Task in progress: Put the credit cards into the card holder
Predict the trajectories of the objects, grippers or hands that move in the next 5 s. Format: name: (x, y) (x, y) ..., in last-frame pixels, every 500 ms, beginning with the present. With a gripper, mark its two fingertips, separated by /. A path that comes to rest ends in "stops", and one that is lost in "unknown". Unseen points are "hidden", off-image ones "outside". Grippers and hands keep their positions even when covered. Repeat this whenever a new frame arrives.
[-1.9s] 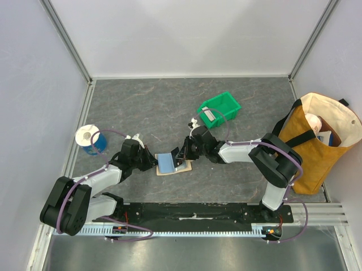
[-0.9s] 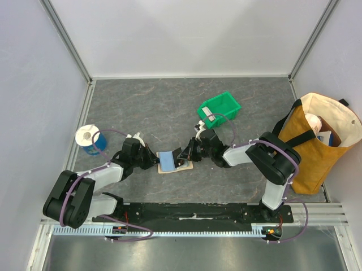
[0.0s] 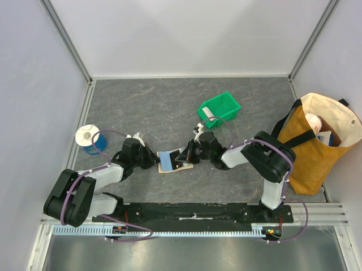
tan card holder with clear sleeves: (175, 161) (176, 161) (176, 160) (176, 160) (176, 160) (176, 160) (176, 160) (176, 159) (177, 158) (179, 156) (180, 155)
black credit card: (176, 160) (177, 159) (178, 158) (177, 158) (174, 159) (174, 159) (171, 159) (168, 159) (169, 158) (171, 155) (172, 154)
robot's left gripper: (161, 160)/(161, 160) (161, 160)/(161, 160) (162, 160)/(162, 160) (162, 160)/(162, 160) (162, 159)/(162, 159) (162, 159)/(162, 159) (162, 159)/(162, 159) (162, 159)/(162, 159) (162, 159)/(162, 159) (164, 154)/(164, 154) (166, 154)/(166, 154)
robot's right gripper: (177, 160)/(177, 160) (180, 157)/(180, 157) (178, 158)/(178, 158) (176, 158)/(176, 158) (174, 159)/(174, 159) (175, 157)/(181, 158) (173, 158)/(176, 159) (171, 158)/(172, 159) (176, 138)/(188, 139) (204, 93)/(219, 95) (201, 109)/(215, 108)

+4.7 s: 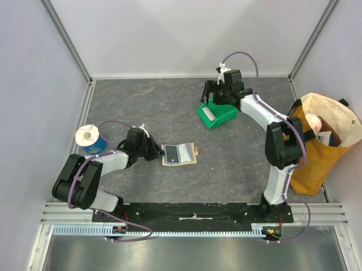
green plastic bin: (218, 111) (218, 111) (218, 111) (216, 111) (215, 112) (214, 113) (213, 113) (213, 114) (211, 114) (210, 115) (209, 116)
stack of white-edged cards: (209, 114) (209, 115) (210, 115) (208, 116) (206, 116) (205, 117) (204, 117) (202, 117) (201, 118) (199, 119) (198, 120)
robot's right gripper: (202, 101)/(216, 101) (200, 110)/(214, 109) (200, 114)/(211, 113) (200, 114)/(209, 114) (202, 114)/(207, 114) (202, 114)/(206, 114) (200, 115)/(205, 115) (199, 115)/(204, 115) (200, 116)/(203, 115) (201, 115)/(202, 115) (205, 114)/(205, 114)

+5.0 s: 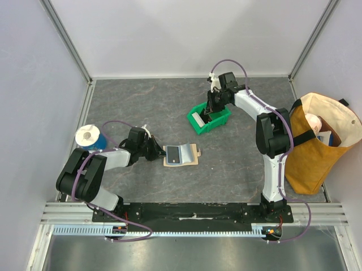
black credit card: (205, 116) (204, 118) (204, 117) (204, 117) (210, 103) (211, 118) (213, 135) (215, 151) (197, 149) (179, 147) (173, 147)
robot's right gripper: (205, 113)/(205, 113) (203, 117)/(203, 117) (205, 118)/(206, 118) (205, 118)/(205, 118) (210, 100)/(210, 100) (218, 123)/(218, 123) (214, 149)/(214, 149) (214, 150)/(214, 150) (208, 145)/(208, 145) (178, 146)/(178, 146) (169, 144)/(169, 144)

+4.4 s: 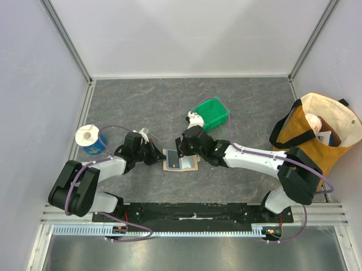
black credit card: (179, 147) (174, 147) (168, 146) hidden hidden hidden hidden hidden (166, 147) stops
robot's right gripper: (181, 145)/(181, 145) (169, 143)/(169, 143) (168, 145)/(168, 145) (168, 145)/(168, 145) (169, 146)/(169, 146) (173, 143)/(173, 143) (181, 144)/(181, 144) (169, 146)/(169, 146) stops

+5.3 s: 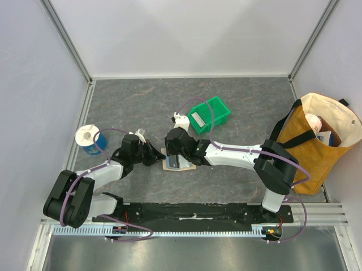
robot's right gripper: (169, 145)/(169, 145) (168, 146)/(168, 146) (170, 148)/(170, 148) (167, 147)/(167, 147) (166, 147)/(166, 147) (166, 153)/(166, 153) (167, 153)/(167, 153) (169, 153)/(169, 153) (168, 153)/(168, 153) (166, 153)/(166, 153) (167, 150)/(167, 150)

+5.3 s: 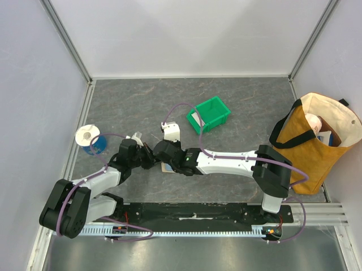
tan card holder with clear sleeves: (179, 161) (178, 162) (178, 163) (178, 163) (178, 164) (178, 164) (179, 164) (179, 161) (180, 157) (182, 161) (184, 167)
black credit card: hidden hidden hidden hidden hidden hidden (185, 144) hidden hidden hidden (188, 156)
robot's left gripper: (164, 159)/(164, 159) (164, 159)/(164, 159) (164, 161)/(164, 161) (163, 162)/(163, 162) (163, 163)/(163, 163) (163, 165)/(163, 165) (164, 163)/(164, 163) (165, 161)/(165, 161) (168, 149)/(168, 149) (176, 153)/(176, 153) (171, 162)/(171, 162)
robot's right gripper: (167, 149)/(167, 149) (166, 152)/(166, 152) (169, 155)/(169, 155) (168, 156)/(168, 156) (180, 152)/(180, 152) (187, 151)/(187, 151) (188, 143)/(188, 143) (173, 151)/(173, 151) (188, 139)/(188, 139) (199, 139)/(199, 139) (190, 156)/(190, 156)

